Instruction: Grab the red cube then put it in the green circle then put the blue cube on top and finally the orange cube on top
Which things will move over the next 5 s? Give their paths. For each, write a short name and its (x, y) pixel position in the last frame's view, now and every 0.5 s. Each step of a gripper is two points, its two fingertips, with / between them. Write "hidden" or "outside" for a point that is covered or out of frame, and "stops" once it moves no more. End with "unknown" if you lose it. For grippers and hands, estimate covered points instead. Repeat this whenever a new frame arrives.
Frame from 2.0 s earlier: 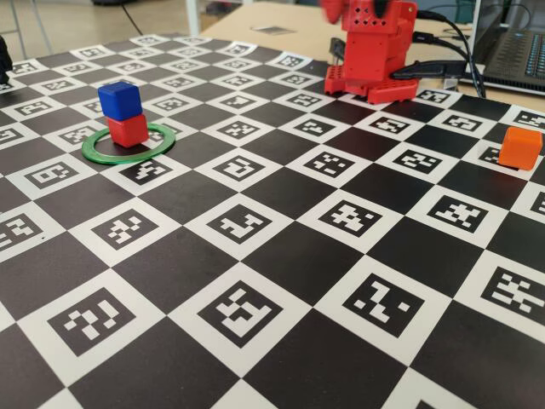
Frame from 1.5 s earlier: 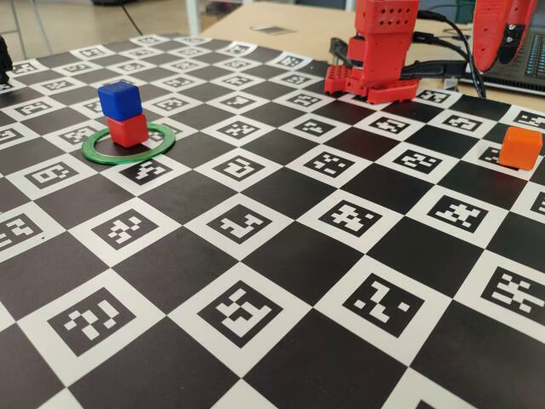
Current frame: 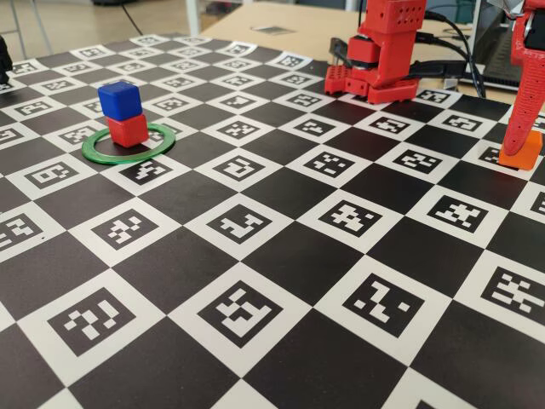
orange cube: (520, 148) (520, 148) (520, 148) (520, 149) (523, 152) (479, 104) (383, 55) (260, 28) (208, 37) (156, 45) (123, 51)
red robot gripper: (510, 155)/(522, 137) (512, 166)/(523, 148) (509, 174)/(522, 154) (510, 173)/(521, 156) (513, 171)/(525, 157) (465, 124)/(486, 110) (366, 76)/(394, 63) (240, 48)/(271, 36) (188, 56)/(222, 44) (135, 64)/(172, 52) (102, 69)/(140, 57)

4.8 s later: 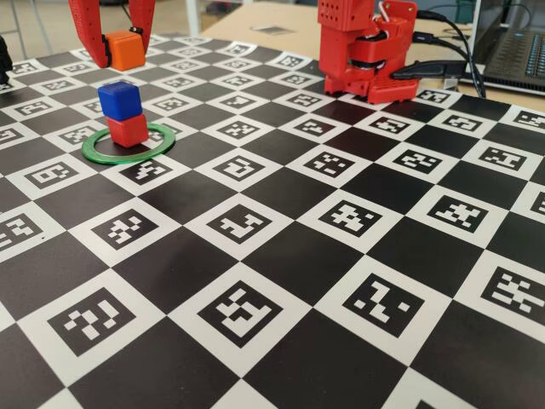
orange cube: (125, 50) (120, 53) (115, 56) (111, 57) (112, 61) (113, 64) (113, 66) (114, 68) stops
red robot gripper: (104, 68)/(142, 56) (98, 71)/(138, 59) (93, 73)/(133, 62) (89, 74)/(129, 63) (89, 78)/(130, 66) (90, 81)/(131, 69) (90, 83)/(131, 71) (91, 85)/(131, 73) (93, 88)/(132, 76) (87, 90)/(133, 77) (65, 64)/(125, 51)

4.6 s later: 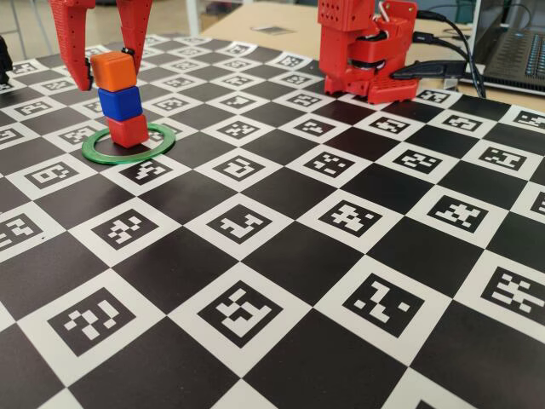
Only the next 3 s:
red robot gripper: (86, 90)/(133, 77) (59, 57)/(124, 45) (40, 33)/(117, 21) outside outside (267, 78)/(265, 75) (282, 106)/(278, 103)

